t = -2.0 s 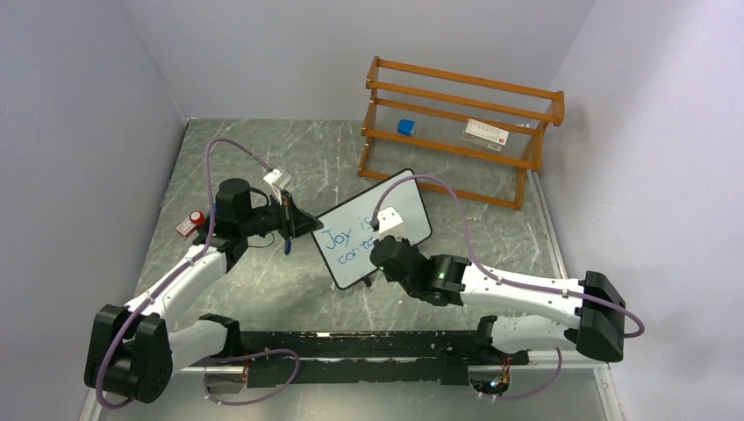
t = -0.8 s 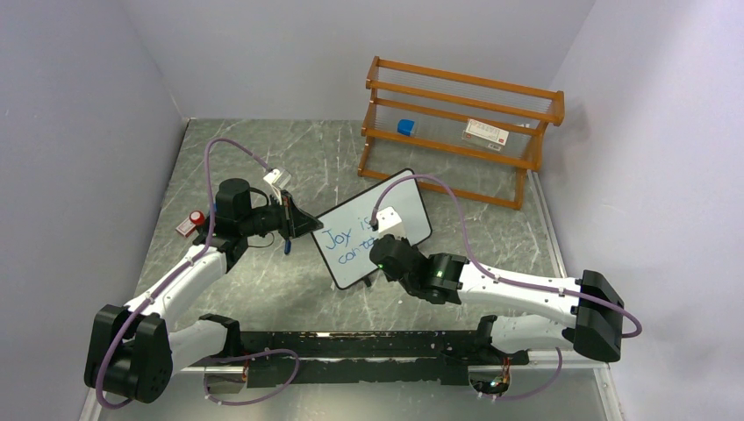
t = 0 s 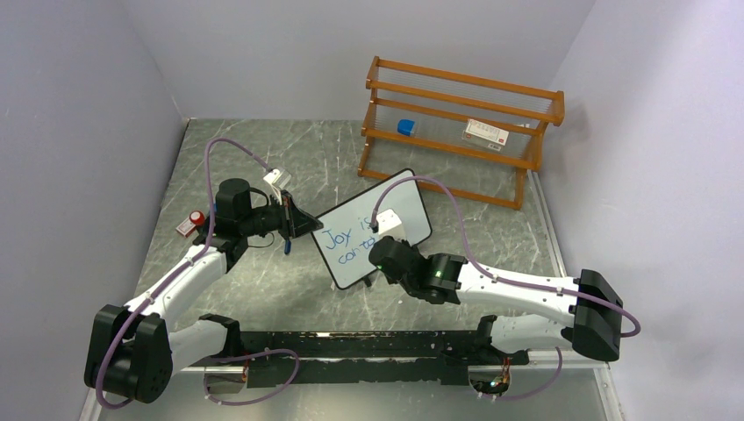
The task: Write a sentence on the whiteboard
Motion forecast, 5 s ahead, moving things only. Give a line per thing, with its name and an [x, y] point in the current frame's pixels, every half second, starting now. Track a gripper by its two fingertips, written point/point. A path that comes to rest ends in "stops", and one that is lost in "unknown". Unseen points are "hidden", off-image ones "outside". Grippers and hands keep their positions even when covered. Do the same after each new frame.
white marker pen: hidden hidden hidden hidden [387, 245] [380, 245] [370, 243] [361, 247] stops
robot's left gripper: [320, 223]/[320, 224] [320, 224]/[320, 224] [320, 224]/[320, 224] [317, 220]/[318, 221] [300, 212]/[310, 217] [279, 191]/[301, 205] [305, 201]/[319, 230] [343, 222]/[346, 253] [354, 234]/[354, 254] [356, 245]/[356, 246] [357, 245]/[357, 246]
robot's right gripper: [387, 260]/[390, 258] [390, 261]/[393, 260] [393, 255]/[396, 254] [392, 254]/[395, 253] [392, 254]/[395, 253] [389, 254]/[392, 252] [376, 249]/[378, 247] [365, 254]/[368, 252] [361, 254]/[363, 252] [359, 250]/[362, 248] [357, 248]/[362, 244]

